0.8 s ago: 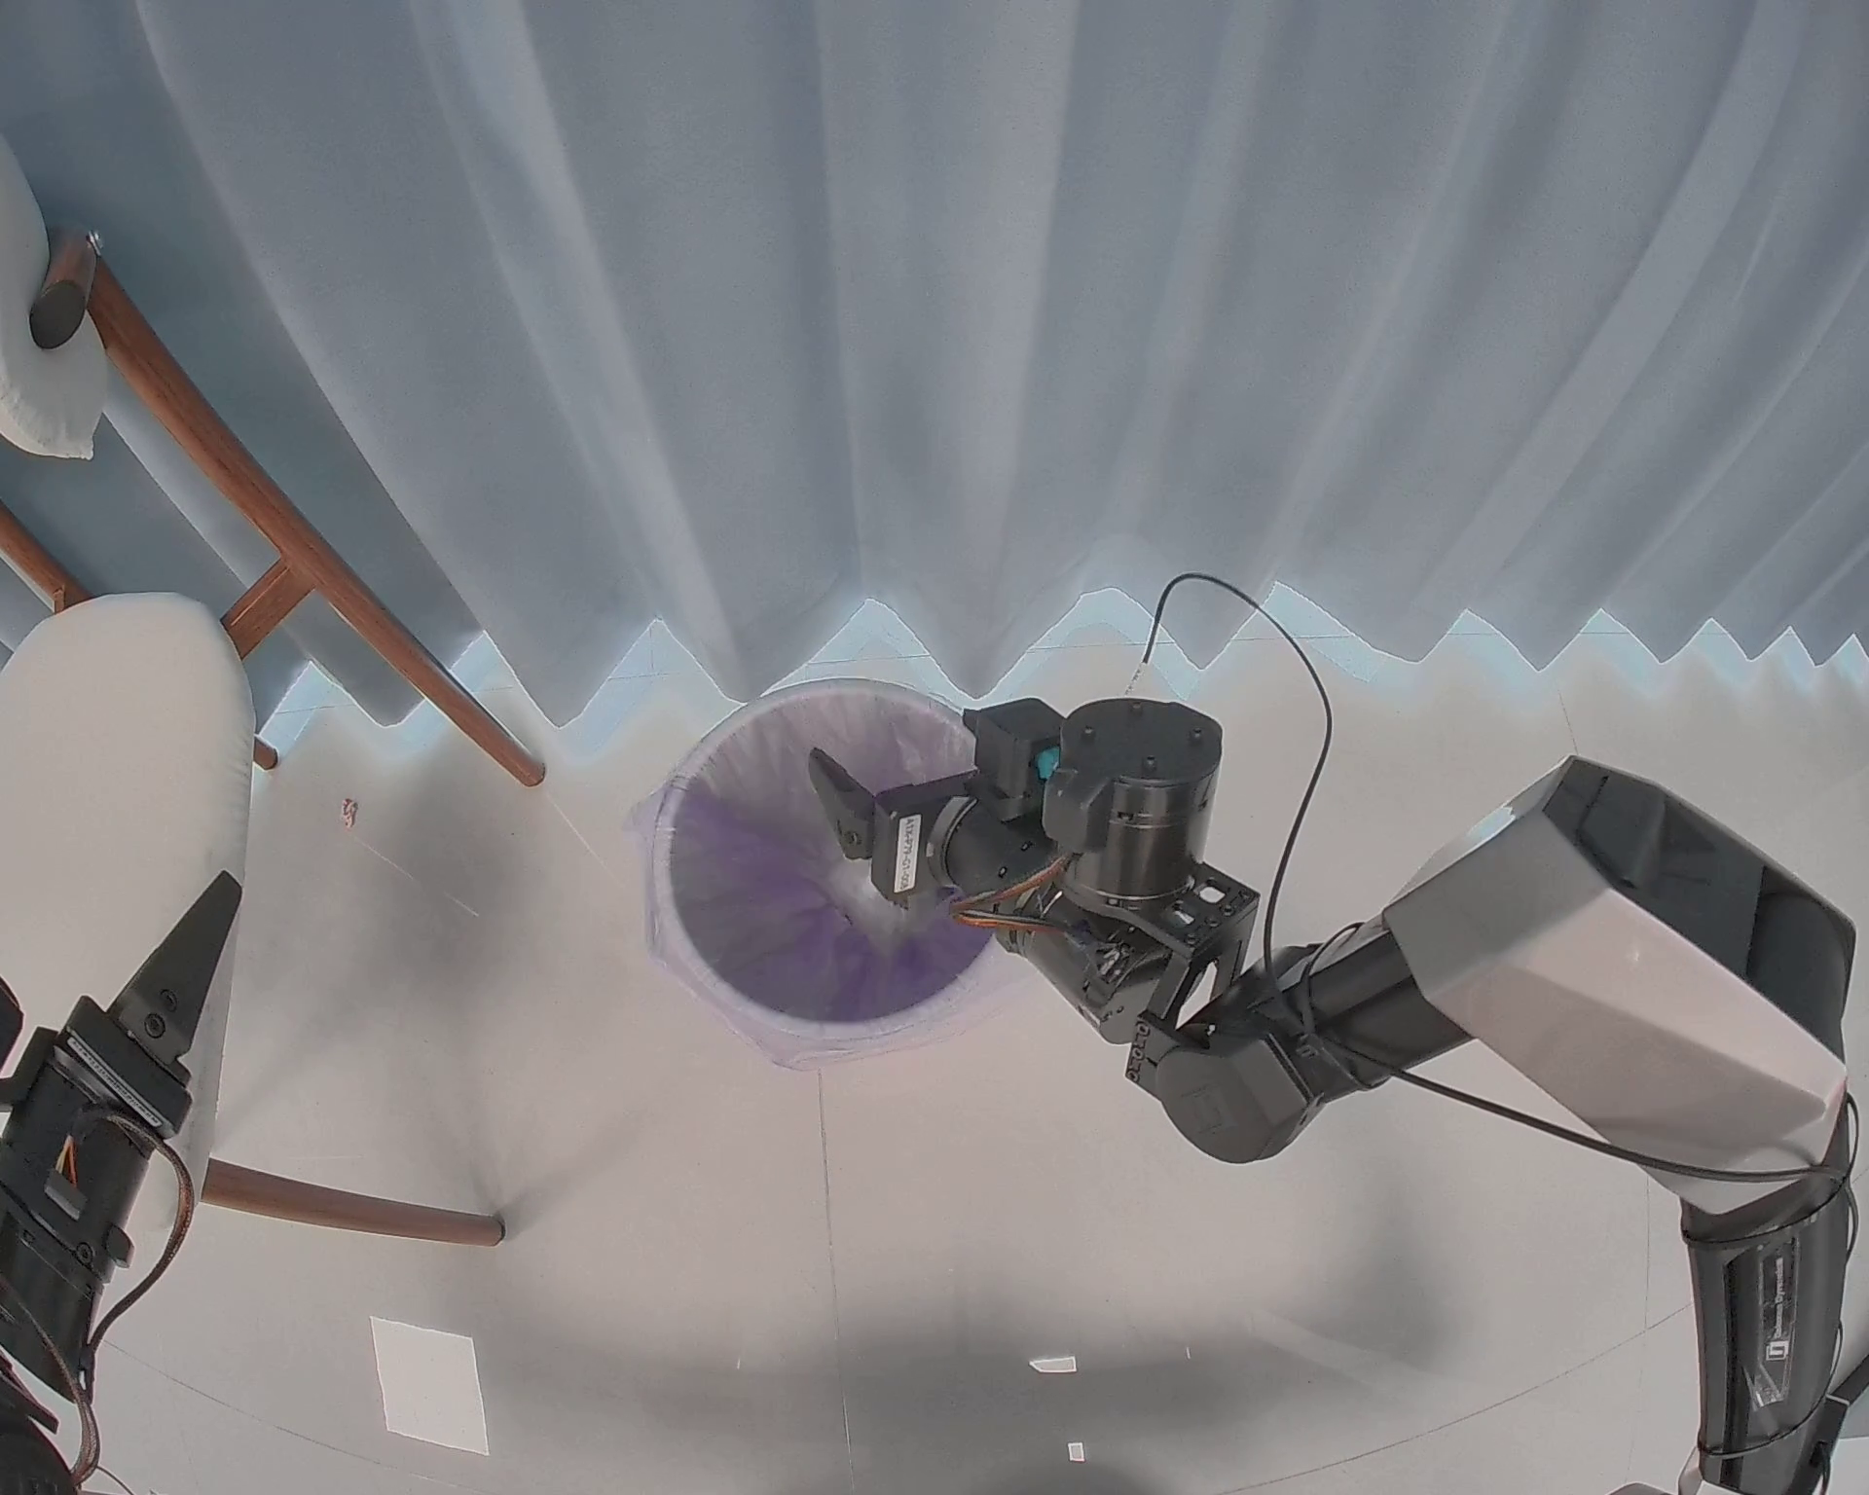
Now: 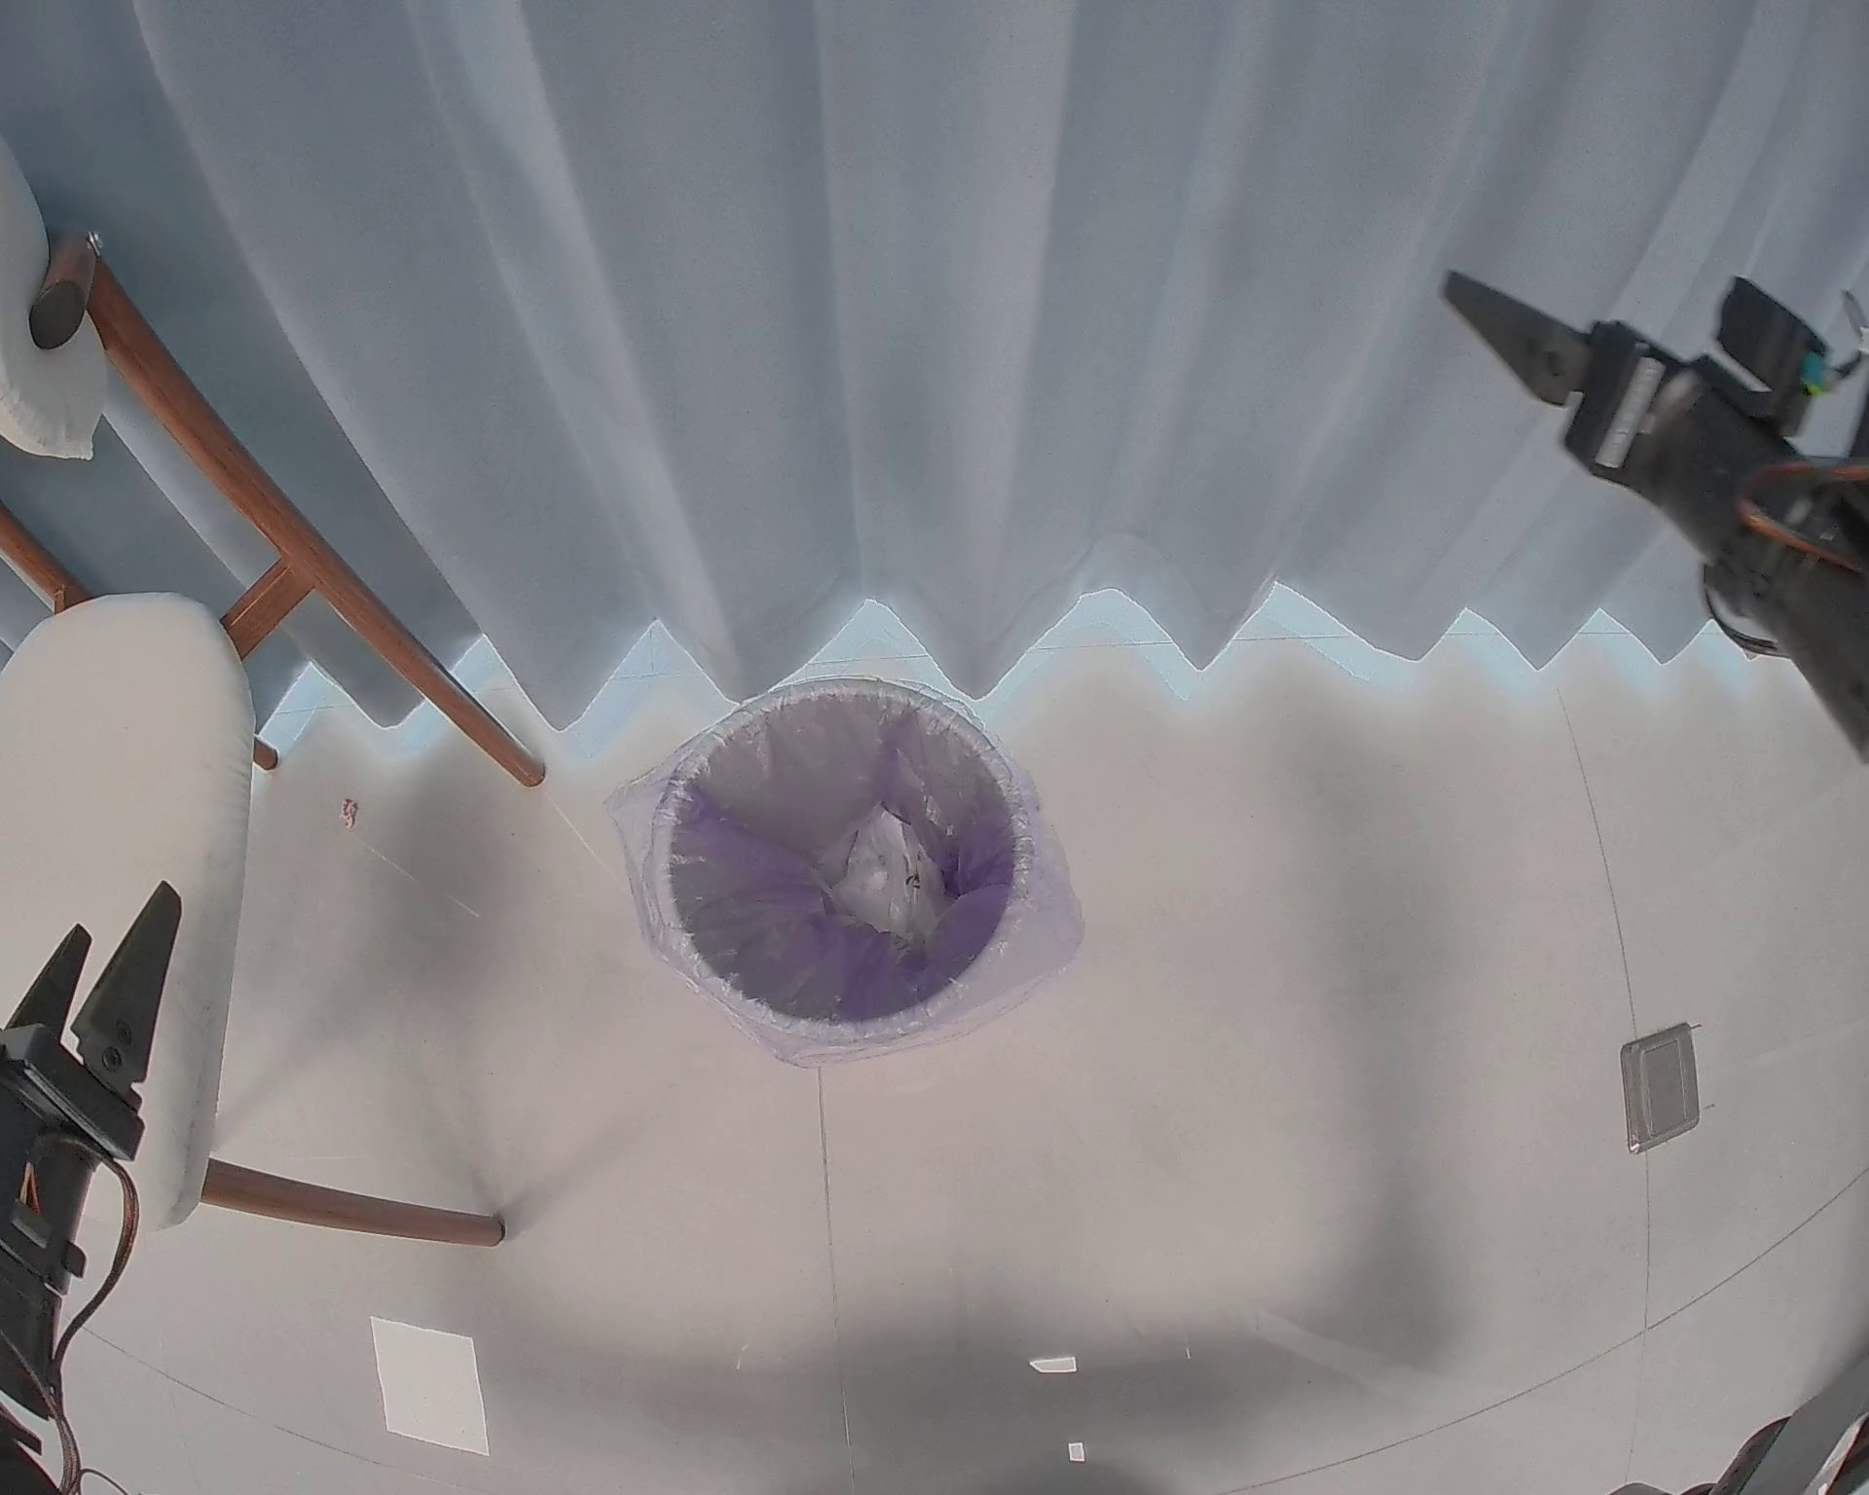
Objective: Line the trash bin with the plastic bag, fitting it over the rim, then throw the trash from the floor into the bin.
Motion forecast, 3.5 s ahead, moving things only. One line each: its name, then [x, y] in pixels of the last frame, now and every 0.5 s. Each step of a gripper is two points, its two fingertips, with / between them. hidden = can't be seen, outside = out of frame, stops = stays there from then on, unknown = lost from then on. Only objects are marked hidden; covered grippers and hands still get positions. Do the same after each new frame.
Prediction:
robot's left gripper: [79, 932]/[161, 897] [100, 1117]/[206, 1151] [108, 1235]/[230, 1326] [144, 1274]/[286, 1389] [125, 1265]/[267, 1369] [97, 1267]/[234, 1337] [136, 1269]/[281, 1382] [121, 1274]/[263, 1362]
robot's right gripper: [1464, 295]/[1600, 355] [1851, 774]/outside [1743, 1243]/[1841, 1141] [1694, 1330]/[1790, 1210] [1721, 1296]/[1819, 1200] [1731, 1292]/[1829, 1196] [1738, 1283]/[1832, 1195] [1741, 1279]/[1835, 1193]

